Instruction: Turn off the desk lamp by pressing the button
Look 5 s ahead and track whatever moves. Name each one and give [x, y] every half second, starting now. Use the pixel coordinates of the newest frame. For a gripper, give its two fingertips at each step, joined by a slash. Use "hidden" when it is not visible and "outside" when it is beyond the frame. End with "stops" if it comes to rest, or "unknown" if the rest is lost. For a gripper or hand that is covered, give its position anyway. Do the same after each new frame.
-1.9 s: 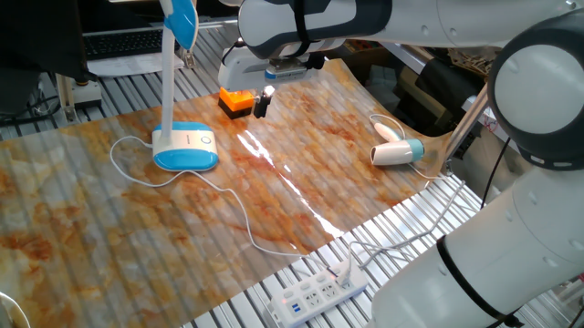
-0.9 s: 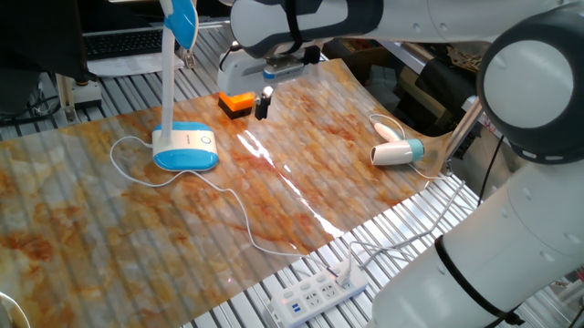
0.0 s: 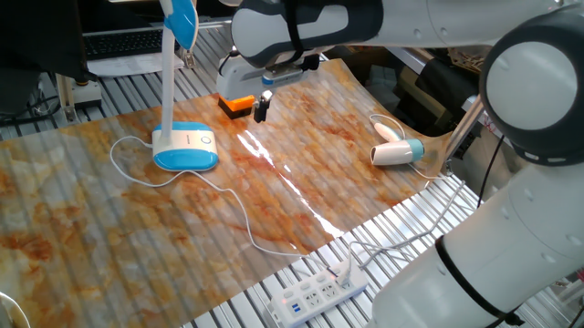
gripper: [259, 121]/[259, 121] [258, 121]/[258, 121] [257, 121]/[257, 121] [248, 118]/[248, 118] [241, 122]/[241, 122] [239, 125]/[239, 125] [237, 128]/[237, 128] [237, 128]/[237, 128] [233, 132]/[233, 132] [229, 132]/[229, 132] [224, 131]/[224, 131]

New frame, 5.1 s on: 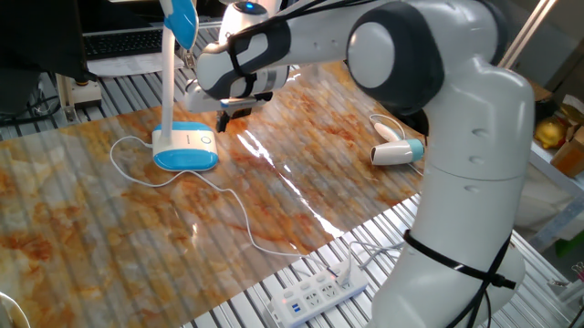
gripper: [221, 131]/[221, 131] [215, 130]/[215, 130] [213, 132]/[213, 132] [212, 132]/[212, 132] [211, 133]/[211, 133] [206, 134]/[206, 134] stops

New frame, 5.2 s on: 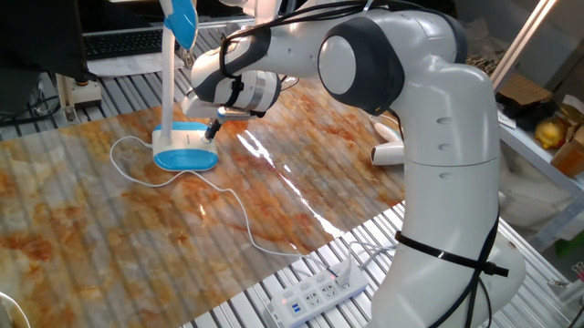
gripper: [208, 138]/[208, 138] [207, 138]/[207, 138] [208, 140]/[208, 140] [207, 141]/[207, 141] [208, 134]/[208, 134] [212, 122]/[212, 122] [217, 123]/[217, 123] [221, 125]/[221, 125] [235, 128]/[235, 128] [243, 129]/[243, 129] [244, 127]/[244, 127]

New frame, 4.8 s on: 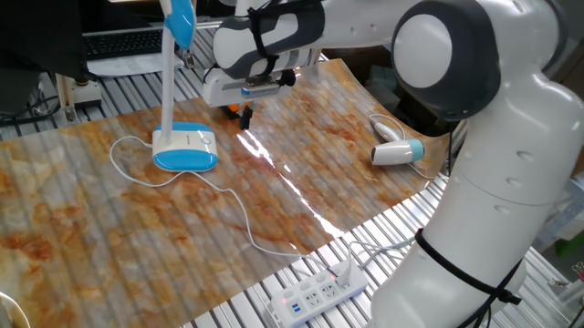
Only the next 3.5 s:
gripper: [243, 129]/[243, 129] [247, 122]/[247, 122] [258, 111]/[258, 111] [263, 107]/[263, 107] [272, 92]/[272, 92] [279, 93]/[279, 93] [278, 106]/[278, 106] [276, 108]/[276, 108]

